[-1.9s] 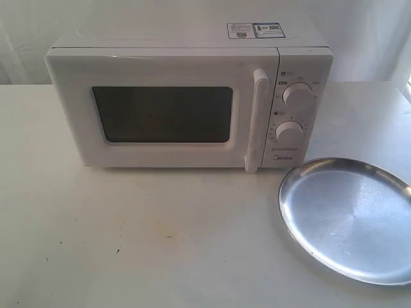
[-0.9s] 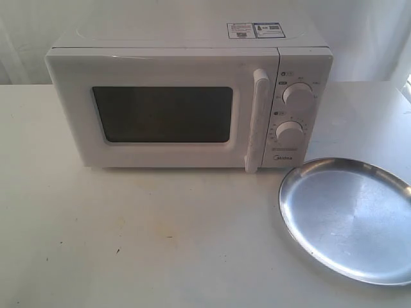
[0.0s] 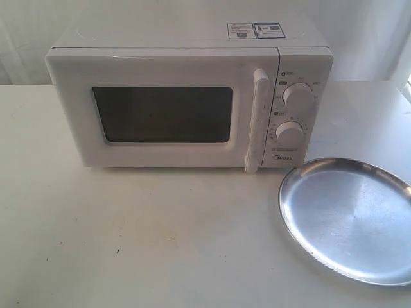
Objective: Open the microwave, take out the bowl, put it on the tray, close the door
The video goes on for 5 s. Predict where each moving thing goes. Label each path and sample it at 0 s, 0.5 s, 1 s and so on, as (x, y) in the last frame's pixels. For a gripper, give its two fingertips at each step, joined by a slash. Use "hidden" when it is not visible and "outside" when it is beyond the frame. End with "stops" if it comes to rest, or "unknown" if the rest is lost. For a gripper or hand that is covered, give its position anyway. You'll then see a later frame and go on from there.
white microwave door: (164, 108) (164, 108) (164, 108) (164, 108) (164, 108) (163, 108) (162, 108) (161, 109) (160, 121) (159, 132) (136, 151)
robot's right gripper: outside outside (288, 84)/(288, 84) (277, 125)/(281, 121) (243, 136)/(257, 120) (239, 131)/(248, 121) (237, 129)/(244, 123) (240, 131)/(247, 124) (215, 167)/(218, 158) (214, 183)/(229, 168) (275, 183)/(276, 183)

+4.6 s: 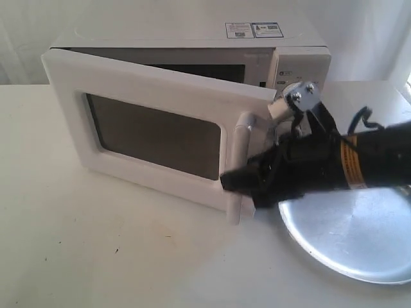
white microwave door: (159, 135) (131, 155) (102, 175) (71, 187) (44, 186) stops
cream bowl: hidden hidden hidden (166, 108) (166, 108) (166, 108) hidden (103, 103) hidden (369, 179) hidden
robot's right gripper: (220, 195)/(236, 182) (262, 157)/(262, 157) (192, 189)/(192, 189) (198, 153)/(198, 153) (158, 127)/(163, 117) (145, 135)/(161, 110) (124, 109)/(126, 105) (78, 150)/(80, 146) (227, 175)/(230, 171) (324, 212)/(327, 208) (295, 176)/(317, 159)

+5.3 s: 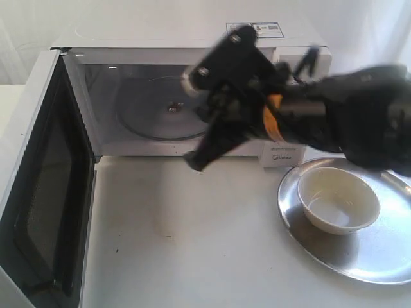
white microwave door: (42, 186) (33, 183) (36, 185) (55, 190) (164, 108) stops
robot's right gripper: (179, 108)/(181, 105) outside outside outside (197, 11)/(197, 11) (262, 31)/(262, 30) (270, 49)/(270, 49) (300, 141)/(300, 141) (310, 159)/(310, 159) (400, 184)/(400, 184) outside

